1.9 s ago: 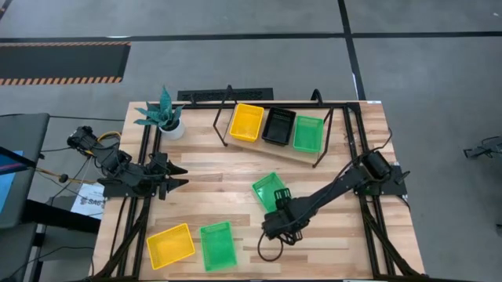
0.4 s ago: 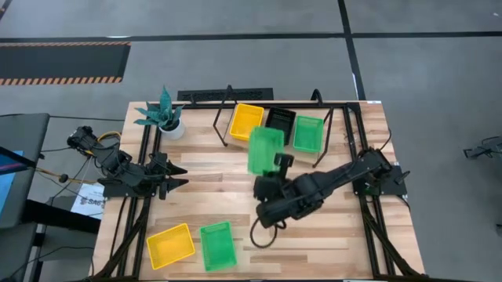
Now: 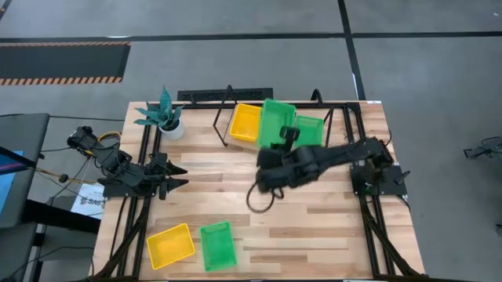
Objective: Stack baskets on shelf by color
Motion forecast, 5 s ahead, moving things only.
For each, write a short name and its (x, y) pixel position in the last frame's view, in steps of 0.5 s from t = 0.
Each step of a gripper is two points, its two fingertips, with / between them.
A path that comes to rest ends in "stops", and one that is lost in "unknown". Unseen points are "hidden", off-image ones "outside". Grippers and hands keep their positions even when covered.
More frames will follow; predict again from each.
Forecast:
green plastic basket: (276, 124) (296, 118) (308, 117) (309, 122) (310, 124) (310, 126) (310, 129) stops
robot's right gripper: (272, 146)/(272, 146) (302, 125)/(303, 125) (303, 135)/(303, 135) (304, 136)/(304, 136) (305, 137)/(306, 137) (307, 144)/(307, 143) (308, 144)/(309, 142) (308, 146)/(310, 140) (281, 157)/(284, 147) (244, 225)/(243, 214) (220, 250)/(219, 239)

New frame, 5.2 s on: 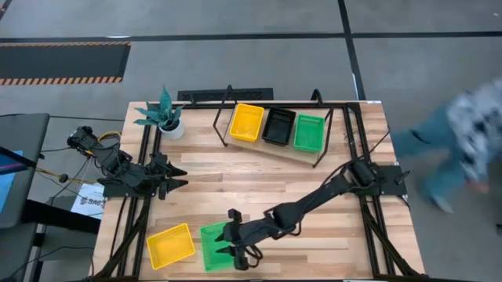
green plastic basket: (218, 246) (218, 246) (218, 246) (218, 246) (218, 246) (226, 232) (232, 213) (233, 208) stops
robot's right gripper: (216, 253)/(215, 242) (218, 254)/(217, 243) (220, 254)/(219, 243) (223, 248)/(221, 238) (218, 236)/(217, 226) (232, 221)/(233, 211) (238, 203)/(240, 195) (228, 231)/(229, 223) stops

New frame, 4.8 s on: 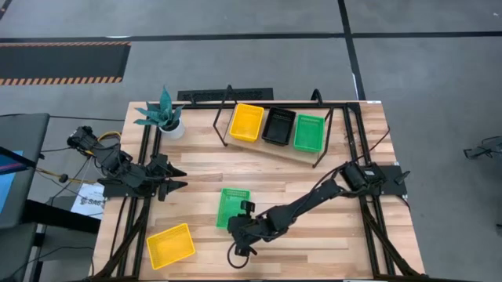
green plastic basket: (233, 208) (232, 203) (248, 175) (287, 130) (306, 116) (304, 118) (310, 128) stops
robot's left gripper: (185, 175)/(186, 184) (185, 175)/(186, 184) (185, 176)/(186, 184) (185, 173)/(186, 182) (185, 169)/(187, 178) (184, 167)/(186, 175) (184, 166)/(186, 174) (184, 166)/(186, 174) (184, 166)/(187, 174) (186, 181)/(185, 190) (182, 219)/(178, 228)
robot's right gripper: (230, 232)/(231, 225) (234, 225)/(234, 224) (241, 196)/(241, 196) (292, 149)/(292, 149) (297, 133)/(297, 133) (299, 133)/(299, 133) (308, 141)/(308, 141) (307, 142)/(308, 141) (307, 144)/(308, 138) (295, 147)/(298, 137) (291, 162)/(293, 152)

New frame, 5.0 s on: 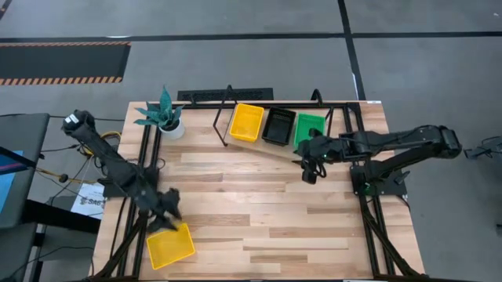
yellow plastic basket: (170, 246) (180, 241) (190, 236) (214, 223) (232, 212) (232, 212) (232, 212) (231, 204) (228, 182) (224, 161) (240, 139)
robot's left gripper: (182, 219)/(178, 228) (167, 244)/(165, 250) (180, 238)/(180, 238) (232, 211)/(232, 211) (233, 199)/(232, 202) (194, 185)/(191, 199) (183, 185)/(181, 199) (179, 188)/(176, 202) (178, 189)/(176, 203) (181, 182)/(179, 197) (189, 192)/(186, 207)
robot's right gripper: (291, 162)/(293, 152) (291, 164)/(293, 155) (291, 170)/(293, 161) (292, 178)/(294, 169) (276, 189)/(278, 180) (233, 213)/(234, 203) (213, 229)/(215, 217) (221, 233)/(224, 223) (223, 226)/(223, 225) (221, 184)/(221, 183) (235, 130)/(235, 130)

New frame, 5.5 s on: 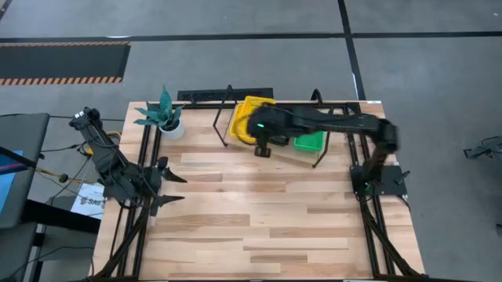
yellow plastic basket: (256, 118) (260, 104) (246, 111) (249, 118) stops
robot's left gripper: (186, 183)/(184, 197) (185, 178)/(183, 192) (186, 176)/(185, 190) (186, 176)/(185, 190) (186, 174)/(185, 189) (186, 181)/(183, 195) (174, 176)/(166, 191) (178, 181)/(171, 195) (189, 192)/(181, 204) (191, 188)/(185, 201) (192, 185)/(186, 198)
robot's right gripper: (252, 130)/(252, 130) (255, 122)/(255, 122) (244, 125)/(244, 125) (246, 131)/(246, 131) (246, 134)/(247, 128) (256, 136)/(258, 126) (286, 145)/(287, 135) (310, 160)/(309, 151) (309, 169)/(308, 160) (307, 170)/(307, 162) (307, 172)/(308, 164)

